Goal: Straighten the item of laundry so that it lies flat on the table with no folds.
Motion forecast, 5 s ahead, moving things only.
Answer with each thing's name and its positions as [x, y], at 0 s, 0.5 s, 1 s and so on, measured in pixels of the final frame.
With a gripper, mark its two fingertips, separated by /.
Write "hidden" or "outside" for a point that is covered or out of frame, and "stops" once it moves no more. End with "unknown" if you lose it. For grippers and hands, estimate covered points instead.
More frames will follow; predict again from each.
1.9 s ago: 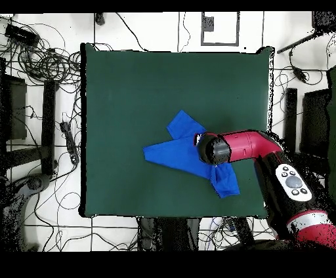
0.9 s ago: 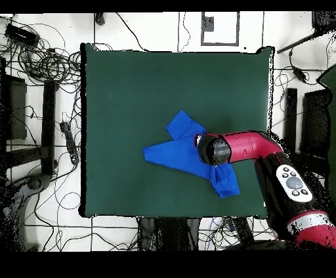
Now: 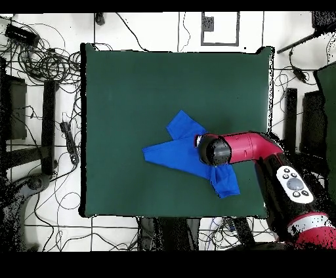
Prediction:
gripper: [204, 137]/[214, 138] [202, 139]/[213, 141] [200, 140]/[211, 141] [199, 143]/[209, 144] [196, 149]/[206, 149] [199, 149]/[203, 149] [201, 149]/[201, 149] [201, 152]/[201, 152] [201, 156]/[201, 156] [199, 158]/[199, 158] [199, 161]/[199, 161]

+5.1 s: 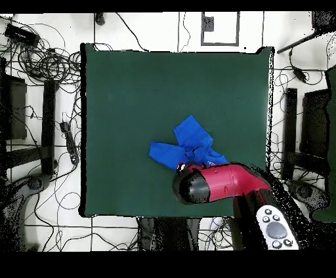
gripper: [197, 165]/[197, 165] [189, 176]/[189, 176] [183, 181]/[183, 181] [177, 189]/[181, 189] [175, 195]/[186, 196] [188, 197]/[199, 201] [196, 187]/[206, 191] [199, 174]/[209, 178] [200, 169]/[210, 172] [200, 166]/[209, 169] [202, 158]/[212, 162]

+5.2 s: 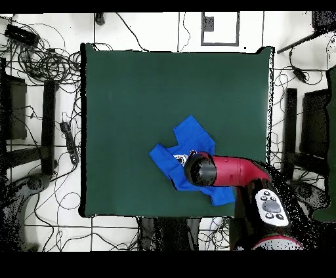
gripper: [203, 154]/[213, 158] [206, 147]/[216, 150] [206, 142]/[215, 146] [204, 141]/[214, 144] [207, 142]/[207, 142] [207, 142]/[207, 142] [208, 141]/[208, 141] [208, 141]/[208, 141] [208, 141]/[208, 141] [209, 141]/[209, 141] [212, 137]/[212, 137]

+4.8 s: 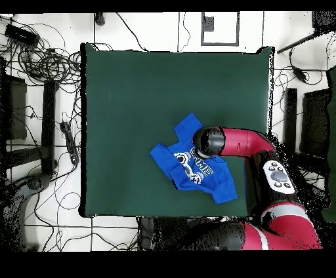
blue printed T-shirt: [195, 160] [197, 156] [201, 153] [203, 150] [204, 147] [208, 140] [212, 136] stops
gripper: [210, 140]/[210, 140] [214, 136]/[214, 136] [220, 135]/[220, 135] [222, 131]/[222, 131] [222, 127]/[222, 127] [227, 121]/[227, 121] [235, 117]/[235, 117] [230, 117]/[233, 119] [225, 115]/[234, 119] [225, 116]/[235, 120] [227, 114]/[237, 118]

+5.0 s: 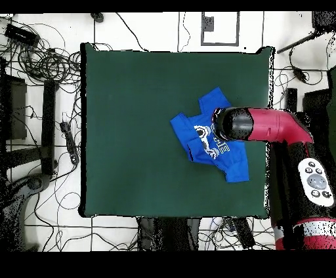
gripper: [227, 114]/[237, 118] [221, 112]/[231, 116] [209, 118]/[219, 120] [197, 125]/[208, 127] [199, 124]/[209, 127] [206, 125]/[216, 128] [206, 126]/[216, 129] [204, 132]/[214, 134] [202, 133]/[212, 135] [202, 133]/[211, 135] [198, 134]/[208, 137]

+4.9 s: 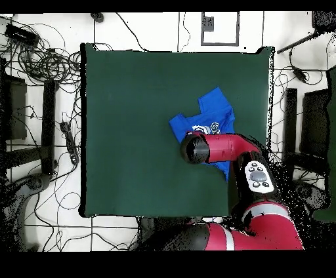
gripper: [200, 133]/[210, 136] [195, 137]/[205, 139] [190, 141]/[199, 144] [184, 143]/[193, 145] [176, 145]/[185, 147] [165, 147]/[175, 149] [159, 147]/[169, 150] [182, 143]/[192, 148] [212, 148]/[221, 154] [219, 148]/[228, 153] [213, 149]/[222, 154]

